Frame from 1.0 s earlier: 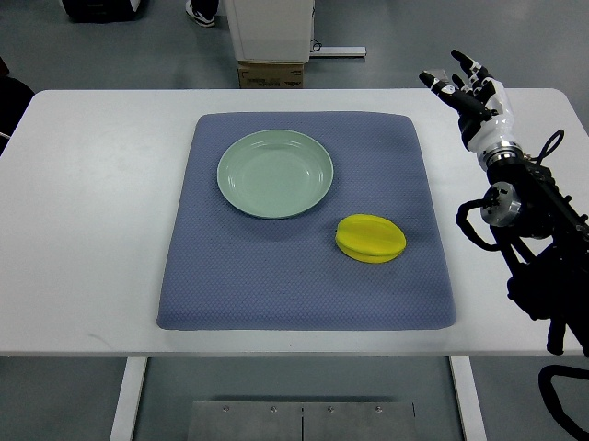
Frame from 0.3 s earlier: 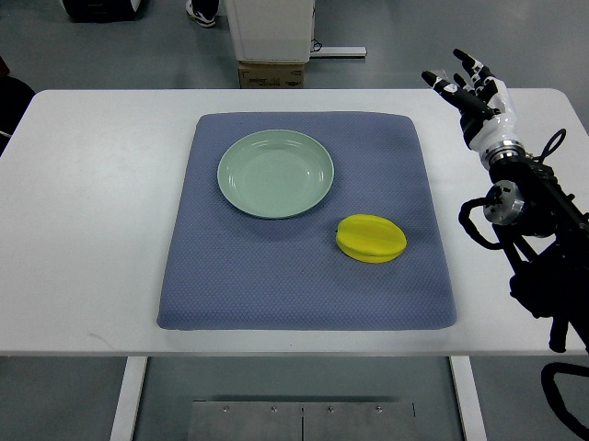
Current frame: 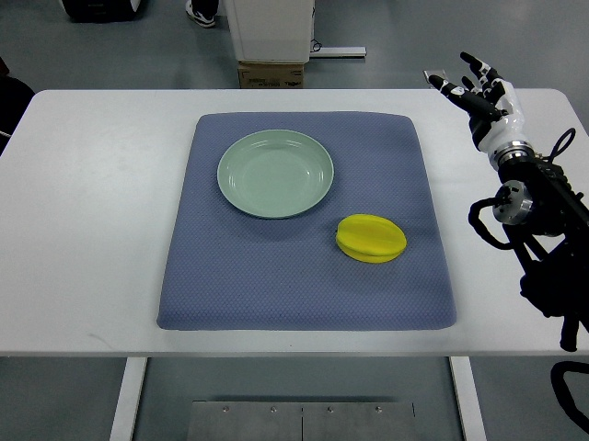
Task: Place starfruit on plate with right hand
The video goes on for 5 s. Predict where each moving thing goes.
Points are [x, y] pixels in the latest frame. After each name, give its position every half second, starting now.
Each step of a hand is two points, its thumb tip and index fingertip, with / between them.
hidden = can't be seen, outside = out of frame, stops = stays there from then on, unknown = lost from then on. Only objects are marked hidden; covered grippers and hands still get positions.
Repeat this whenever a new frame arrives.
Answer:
yellow starfruit: [370, 238] [370, 238] [370, 238] [370, 238] [370, 238] [370, 238] [370, 238] [370, 237] [371, 228] [374, 193] [342, 146]
right robot hand: [430, 78]/[461, 54] [430, 86]/[461, 62] [422, 93]/[447, 59] [404, 159]/[410, 103] [405, 224]/[397, 165] [395, 253]/[380, 196] [375, 260]/[362, 206] [371, 264]/[359, 214] [372, 245]/[363, 205] [373, 210]/[369, 170] [339, 162]/[339, 122]

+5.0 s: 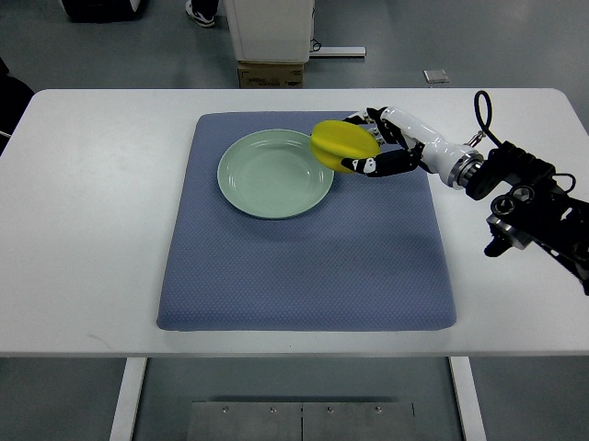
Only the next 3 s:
yellow starfruit: [344, 146] [291, 137] [274, 151] [291, 165] [288, 175] stops
right robot hand: [341, 163]/[341, 122] [289, 154]/[287, 113] [270, 153]/[264, 122] [288, 167]/[283, 139] [295, 196]/[286, 152] [273, 191]/[264, 141] [345, 137]/[350, 87]

